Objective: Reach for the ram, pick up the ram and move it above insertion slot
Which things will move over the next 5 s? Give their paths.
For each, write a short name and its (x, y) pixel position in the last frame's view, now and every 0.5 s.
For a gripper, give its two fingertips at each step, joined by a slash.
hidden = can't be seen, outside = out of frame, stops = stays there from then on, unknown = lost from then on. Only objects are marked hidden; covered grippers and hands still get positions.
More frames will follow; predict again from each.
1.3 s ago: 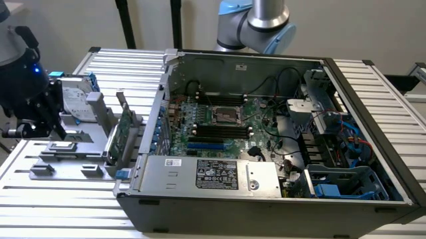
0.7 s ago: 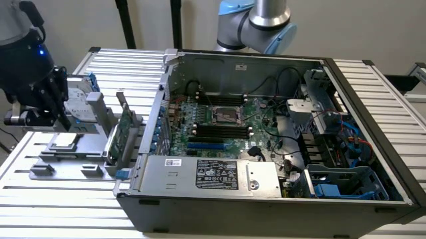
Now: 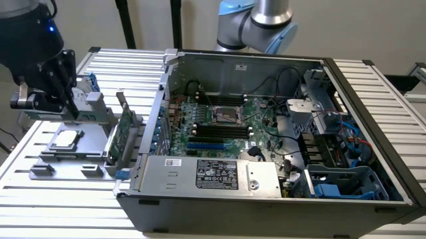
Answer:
green RAM stick: (67, 116) (74, 107) (84, 101) (99, 101) (113, 101) (128, 100) (142, 100) (157, 99) (170, 97) (182, 95) (191, 91)
gripper: (74, 114)/(74, 116) (83, 105)/(82, 107) (95, 100)/(94, 102) (110, 100)/(109, 102) (124, 100)/(124, 101) (139, 100)/(138, 101) (153, 100)/(153, 101) (168, 100)/(167, 101) (181, 98)/(181, 99) (191, 95)/(191, 96) (199, 91)/(199, 92)

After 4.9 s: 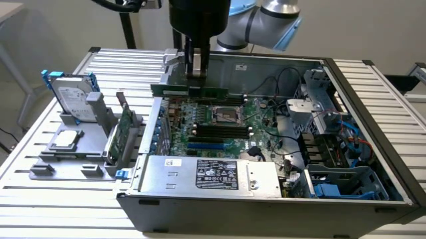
green RAM stick: (190, 92) (197, 88) (206, 84) (213, 82) (221, 81) (228, 80) stops
gripper: (198, 92)/(198, 93) (205, 88)/(205, 89) (213, 85)/(213, 86) (220, 82)/(220, 83) (228, 81)/(228, 83) (234, 81)/(234, 83) stops

